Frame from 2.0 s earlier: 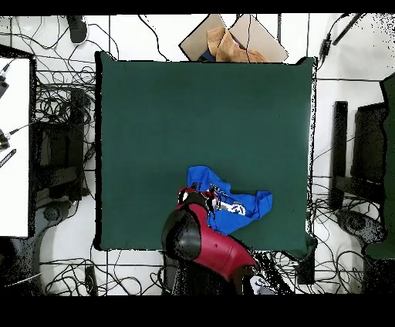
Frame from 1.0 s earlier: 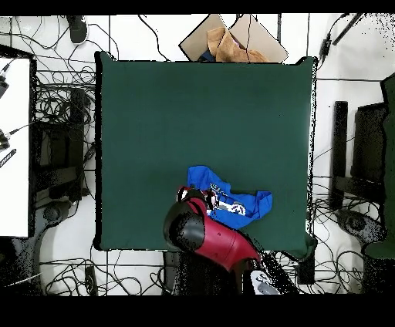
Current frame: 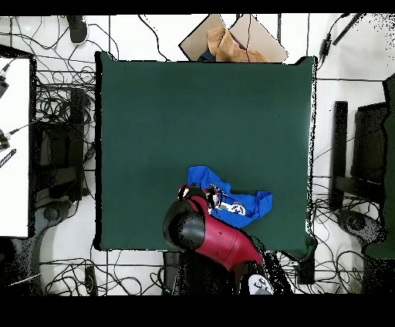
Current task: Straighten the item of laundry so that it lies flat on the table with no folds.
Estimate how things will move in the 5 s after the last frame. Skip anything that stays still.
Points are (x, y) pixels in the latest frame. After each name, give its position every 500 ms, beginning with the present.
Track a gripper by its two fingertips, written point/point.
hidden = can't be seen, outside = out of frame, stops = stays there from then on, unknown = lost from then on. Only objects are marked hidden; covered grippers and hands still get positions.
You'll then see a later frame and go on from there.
gripper: (197, 185)/(208, 187) (200, 186)/(211, 187) (203, 189)/(214, 190) (198, 177)/(211, 180) (181, 166)/(194, 168) (181, 143)/(194, 145) (193, 138)/(205, 141) (203, 147)/(214, 149) (189, 160)/(200, 163) (180, 164)/(191, 166) (181, 157)/(192, 158)

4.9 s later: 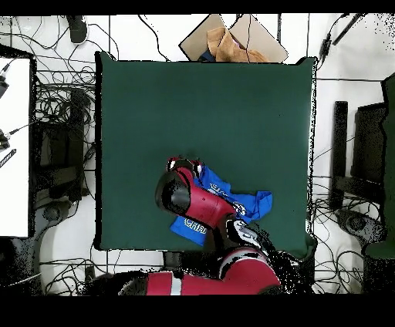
blue printed T-shirt: (215, 207) (215, 207) (215, 207) (215, 207) (215, 207) (215, 207) (215, 207) (216, 207) (216, 207) (212, 207) (198, 208)
gripper: (182, 157)/(192, 158) (178, 163)/(189, 164) (171, 170)/(181, 171) (169, 169)/(179, 169) (178, 168)/(189, 169) (184, 169)/(194, 170) (192, 177)/(202, 178) (192, 179)/(202, 181) (191, 179)/(201, 181) (187, 181)/(187, 181) (162, 198)/(162, 198)

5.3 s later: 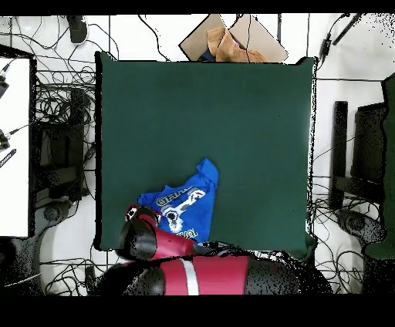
blue printed T-shirt: (184, 209) (170, 212) (166, 213) stops
gripper: (139, 210)/(139, 210) (128, 214)/(128, 214) (118, 208)/(128, 212) (115, 214)/(125, 219) (128, 217)/(137, 224) (154, 213)/(163, 220) (171, 214)/(180, 221) (180, 216)/(188, 222) (182, 215)/(188, 219) (183, 216)/(183, 216) (182, 216)/(182, 216)

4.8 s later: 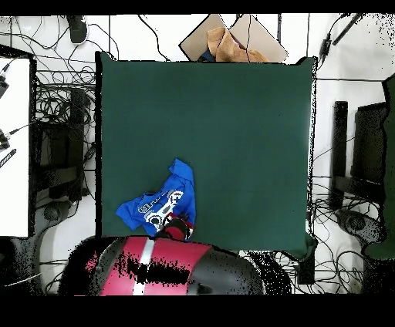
blue printed T-shirt: (166, 213) (166, 213) (166, 213) (168, 214) (174, 214) (188, 209) (205, 196) (213, 194) (217, 193) stops
gripper: (183, 216)/(183, 216) (183, 217)/(183, 217) (190, 218)/(190, 218) (193, 223)/(193, 223) (208, 218)/(208, 218) (224, 202)/(224, 202) (241, 188)/(241, 188) (250, 183)/(250, 183) (247, 182)/(251, 182) (234, 176)/(245, 177) (215, 179)/(226, 179)

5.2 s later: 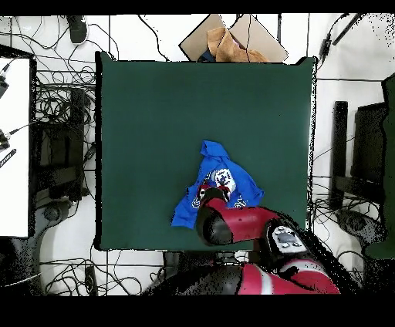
blue printed T-shirt: (217, 193) (216, 194) (218, 197) (219, 199) (219, 198) (218, 198) (219, 198) (220, 200) (221, 202) (222, 201) (222, 197)
gripper: (205, 181)/(215, 182) (212, 184)/(212, 184) (216, 190)/(218, 190) (213, 193)/(223, 195) (208, 194)/(218, 197) (218, 183)/(229, 187) (225, 193)/(235, 198) (224, 203)/(234, 208) (224, 203)/(234, 207) (228, 200)/(238, 204) (234, 192)/(244, 197)

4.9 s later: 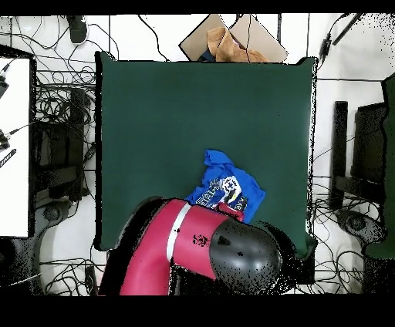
gripper: (233, 193)/(243, 198) (238, 193)/(248, 198) (240, 195)/(249, 200) (236, 190)/(246, 194) (223, 187)/(232, 193) (213, 189)/(222, 195) (196, 190)/(206, 195) (211, 185)/(221, 191) (238, 171)/(248, 178) (238, 170)/(248, 175) (232, 182)/(241, 186)

